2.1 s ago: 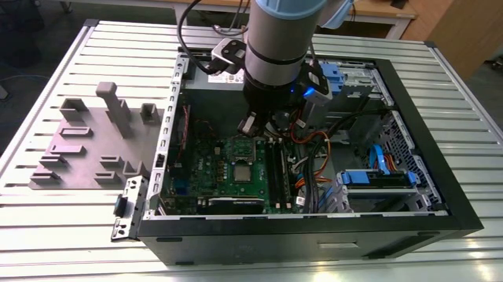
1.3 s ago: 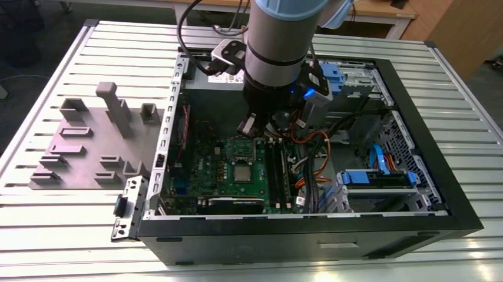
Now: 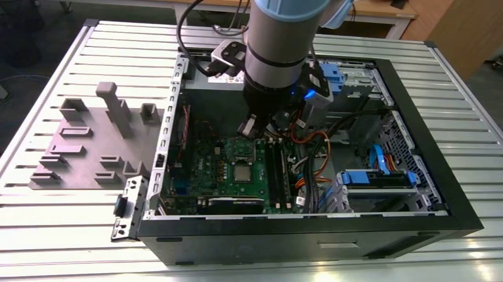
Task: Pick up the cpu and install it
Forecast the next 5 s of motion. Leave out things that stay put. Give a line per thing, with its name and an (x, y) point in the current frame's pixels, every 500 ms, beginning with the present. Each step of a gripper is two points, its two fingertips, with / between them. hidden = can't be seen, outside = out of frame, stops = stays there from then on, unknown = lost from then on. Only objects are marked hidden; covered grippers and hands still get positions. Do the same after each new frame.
metal CPU socket cover: (241, 148) (241, 148) (241, 148) (241, 149) (241, 149) (241, 150) (242, 152) (242, 153) (242, 155) (243, 167) (243, 175)
gripper: (260, 136)/(260, 136) (260, 135)/(260, 136) (260, 136)/(260, 136) (260, 137)/(260, 137) (260, 138)/(260, 139) (260, 141)/(260, 141) (260, 142)/(260, 142) (260, 144)/(260, 144) stops

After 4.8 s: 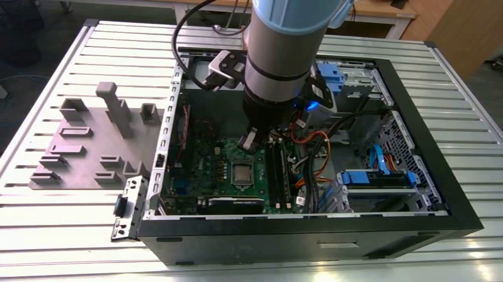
gripper: (260, 147)/(260, 147) (260, 147)/(260, 147) (260, 147)/(260, 148) (260, 148)/(260, 148) (258, 149)/(258, 149) (253, 151)/(253, 151) (251, 155)/(251, 156) stops

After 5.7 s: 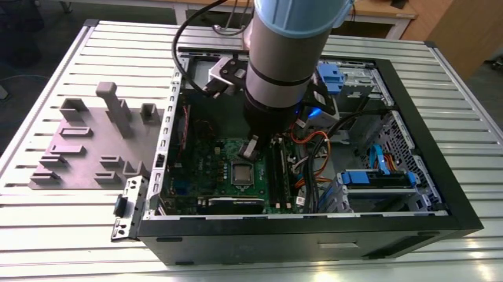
gripper: (261, 156)/(261, 156) (261, 154)/(261, 154) (261, 152)/(261, 152) (262, 149)/(262, 150) (263, 147)/(263, 147) (264, 145)/(264, 145) (264, 142)/(264, 143) (265, 141)/(264, 141) (267, 139)/(267, 139) stops

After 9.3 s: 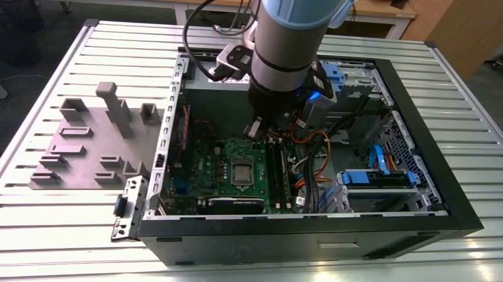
gripper: (263, 137)/(263, 137) (263, 138)/(263, 138) (264, 138)/(264, 139) (264, 138)/(264, 138) (264, 140)/(264, 140) (264, 142)/(264, 143) (265, 144)/(264, 145) stops

